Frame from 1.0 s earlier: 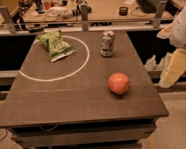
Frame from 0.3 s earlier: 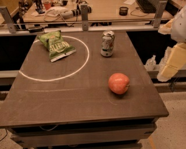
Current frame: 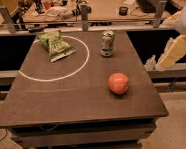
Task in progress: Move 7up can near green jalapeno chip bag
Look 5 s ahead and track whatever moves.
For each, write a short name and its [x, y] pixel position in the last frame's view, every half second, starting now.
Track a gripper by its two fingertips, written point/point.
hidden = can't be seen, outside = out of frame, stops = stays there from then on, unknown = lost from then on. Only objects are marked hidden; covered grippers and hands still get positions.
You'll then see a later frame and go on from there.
robot gripper with yellow fingers: [159, 68]/[164, 23] [153, 62]/[165, 24] [149, 56]/[164, 24] [143, 53]/[160, 24] [137, 52]/[155, 25] [132, 52]/[150, 25] [126, 53]/[143, 28] [119, 54]/[136, 32] [115, 57]/[128, 35] [111, 59]/[121, 36] [108, 59]/[116, 37]

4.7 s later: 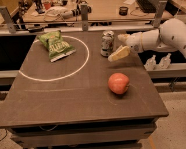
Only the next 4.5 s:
7up soda can: [108, 44] [108, 44] [107, 42] [107, 41] [106, 39] [98, 35] [88, 33] [80, 34] [77, 35] [76, 36]
robot gripper with yellow fingers: [110, 59]/[119, 37] [107, 59]/[114, 38] [105, 55]/[111, 37] [104, 49]/[109, 36] [103, 44]/[106, 34] [94, 40]/[98, 30] [85, 39]/[89, 29] [77, 38]/[81, 30] [74, 39]/[78, 31] [73, 40]/[77, 32]

